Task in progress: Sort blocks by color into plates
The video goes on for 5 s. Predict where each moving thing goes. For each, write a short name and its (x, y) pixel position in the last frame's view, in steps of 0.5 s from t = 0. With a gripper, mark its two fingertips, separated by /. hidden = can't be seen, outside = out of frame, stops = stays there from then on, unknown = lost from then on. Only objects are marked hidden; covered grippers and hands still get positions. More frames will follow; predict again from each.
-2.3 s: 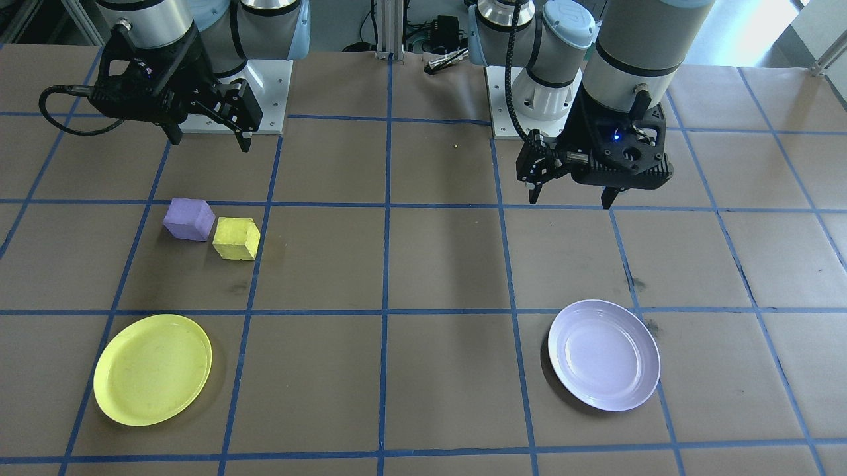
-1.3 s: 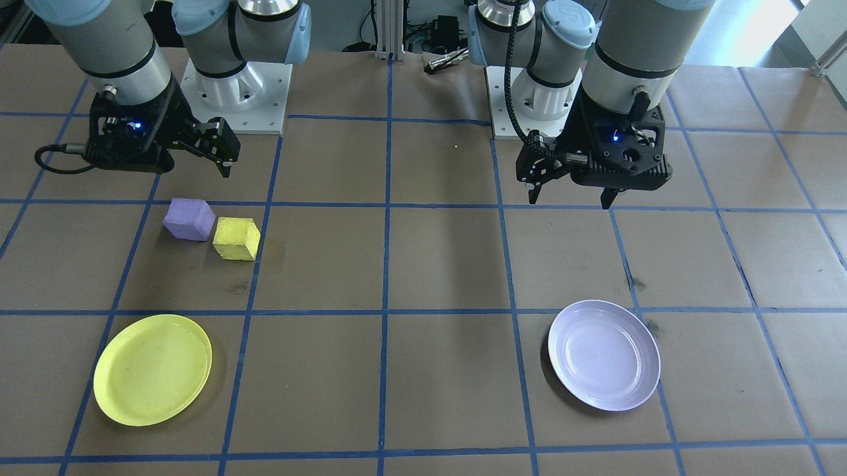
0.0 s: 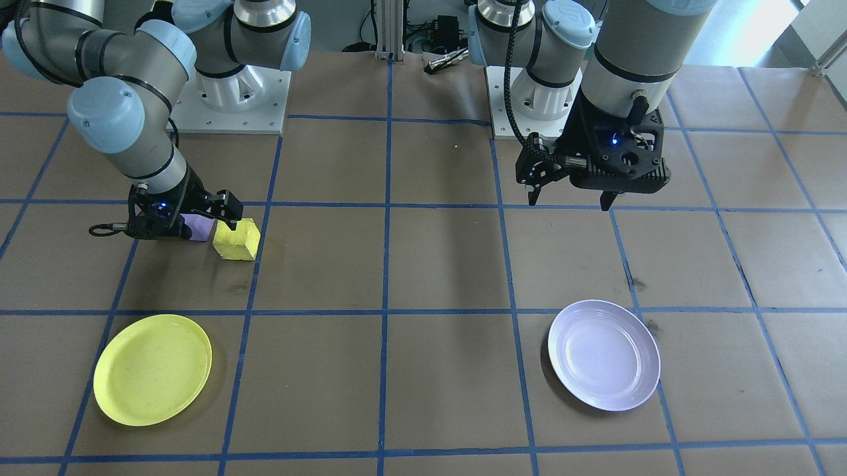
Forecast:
yellow block: (237, 238) (237, 238) (237, 238) (234, 241) (195, 285) (156, 329) (143, 352) (147, 362) stops
robot's right gripper: (231, 226)/(183, 224) (253, 233)/(208, 235) (250, 237)/(215, 238) (246, 244)/(224, 245) (221, 266)/(193, 267) (168, 320)/(136, 319) (167, 361)/(111, 358) (156, 337)/(99, 335) (180, 262)/(128, 259) (195, 233)/(152, 229) (198, 224)/(178, 222)

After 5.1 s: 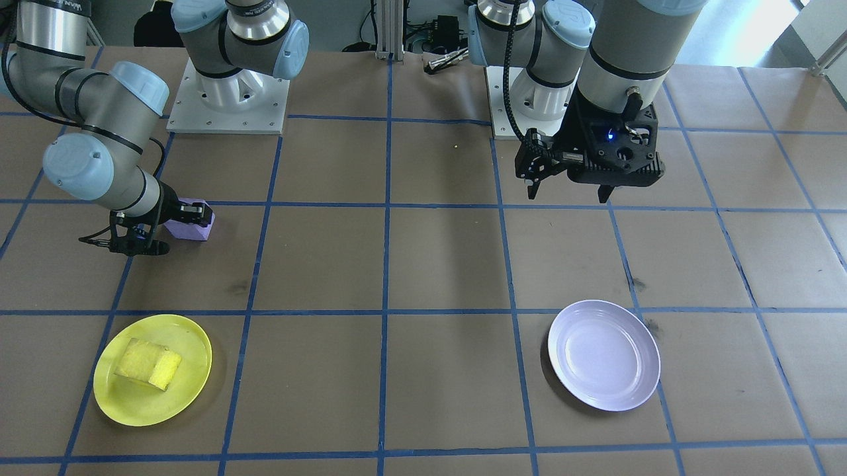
purple block: (189, 219) (242, 217) (295, 215) (344, 218) (382, 235) (421, 253) stops
robot's left gripper: (599, 199)/(534, 195) (602, 198)/(535, 194) (601, 197)/(534, 194) (598, 197)/(532, 194) (597, 197)/(531, 194) (594, 203)/(529, 200) (586, 207)/(522, 203) (534, 212)/(475, 193) (484, 210)/(435, 187) (467, 232)/(423, 210) (450, 245)/(408, 222)
robot's right gripper: (198, 223)/(181, 222) (202, 220)/(184, 218) (285, 221)/(266, 215) (382, 223)/(361, 215) (439, 244)/(400, 225) (442, 250)/(402, 230) (409, 245)/(365, 227) (295, 201)/(241, 188) (254, 168)/(191, 163) stops

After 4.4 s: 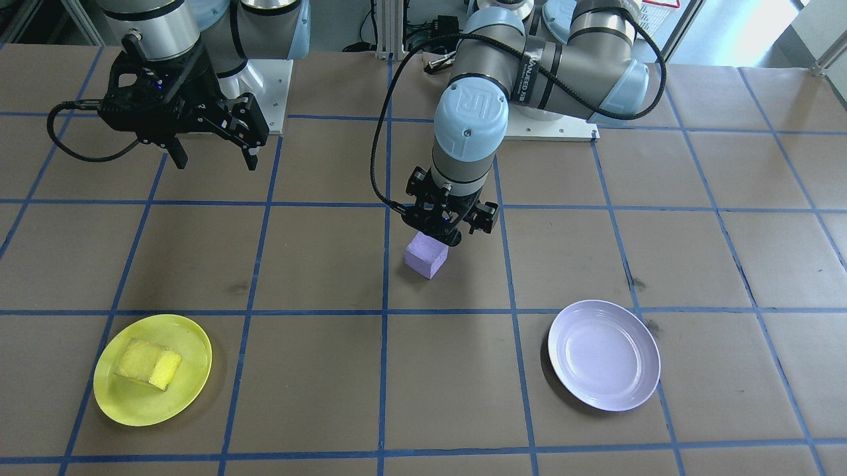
purple block: (426, 255) (426, 255) (426, 255) (427, 255) (438, 247) (449, 238) (468, 237) (536, 285) (605, 332) (604, 347) (597, 360)
robot's left gripper: (471, 228)/(426, 206) (451, 242)/(409, 219) (448, 252)/(407, 230) (448, 255)/(407, 233) (425, 253)/(425, 253) (426, 251)/(426, 251) (479, 237)/(479, 237) (578, 279)/(578, 279) (608, 330)/(608, 330) (633, 354)/(593, 356) (639, 354)/(590, 356)
robot's right gripper: (251, 167)/(185, 165) (252, 166)/(186, 165) (252, 166)/(186, 164) (251, 152)/(186, 151) (252, 144)/(187, 142) stops

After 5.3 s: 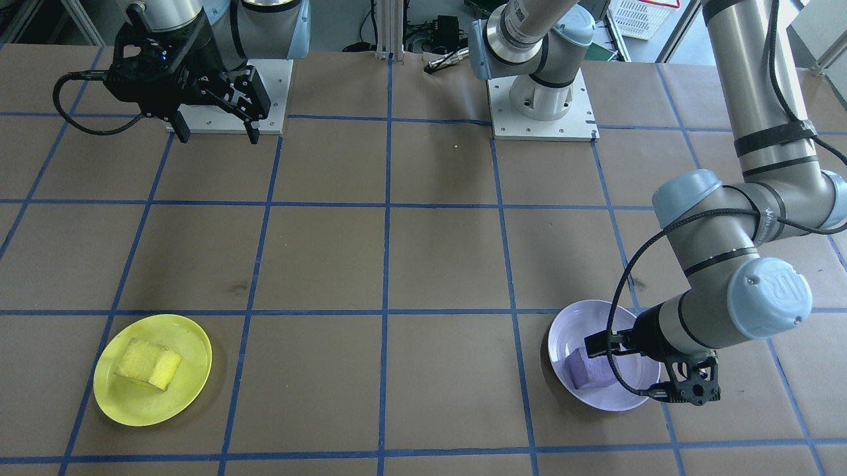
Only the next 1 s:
robot's left gripper: (648, 347)/(597, 349) (638, 298)/(579, 296) (611, 228)/(546, 225)

